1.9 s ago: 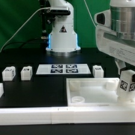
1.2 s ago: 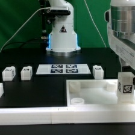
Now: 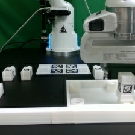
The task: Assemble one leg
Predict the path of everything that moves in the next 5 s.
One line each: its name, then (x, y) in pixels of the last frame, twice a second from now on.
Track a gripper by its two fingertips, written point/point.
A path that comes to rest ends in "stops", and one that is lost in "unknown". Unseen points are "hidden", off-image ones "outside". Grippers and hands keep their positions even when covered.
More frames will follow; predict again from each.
gripper: (112, 78)/outside (112, 82)/outside (117, 82)/(133, 79) (119, 81)/(131, 80) (121, 80)/(134, 81) (123, 79)/(134, 82) (127, 78)/(133, 83) (127, 76)/(134, 85) (123, 75)/outside (121, 75)/outside (121, 75)/outside

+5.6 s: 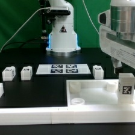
gripper: (119, 75)/outside (111, 78)/outside (111, 80)/outside (114, 80)/outside (119, 80)/(132, 80) (120, 79)/(133, 81) (125, 78)/(134, 82) (128, 77)/(133, 83) (124, 75)/outside (114, 77)/outside (110, 81)/outside

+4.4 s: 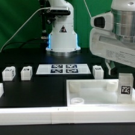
white table leg with tags: (126, 89) (126, 89) (126, 89) (126, 89) (126, 89) (126, 88) (126, 87) (123, 88) (121, 89) stops
white square tabletop: (98, 95) (98, 95) (98, 95) (98, 95) (98, 95) (98, 93) (98, 90) (95, 93) (93, 95) stops
gripper: (116, 76)/outside (111, 80)/outside (113, 81)/outside (118, 81)/(131, 80) (119, 80)/(132, 81) (125, 78)/outside (129, 77)/outside (133, 76)/outside (134, 74)/outside (128, 75)/outside (119, 78)/outside

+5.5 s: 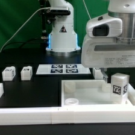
white table leg with tags: (120, 89) (120, 89) (120, 89) (120, 89) (119, 89) (117, 89) (117, 89) (117, 89) (117, 88) (118, 88) (120, 87)
white square tabletop: (93, 95) (93, 95) (93, 95) (93, 95) (93, 95) (91, 95) (91, 95) (92, 93) (92, 90) (93, 91) (93, 94)
gripper: (111, 82)/outside (108, 83)/outside (110, 83)/outside (111, 88)/(127, 79) (110, 88)/(126, 79) (114, 86)/(122, 82) (113, 85)/(124, 82) (115, 83)/(128, 84) (114, 82)/(127, 84) (107, 79)/(118, 85) (102, 77)/(121, 88)

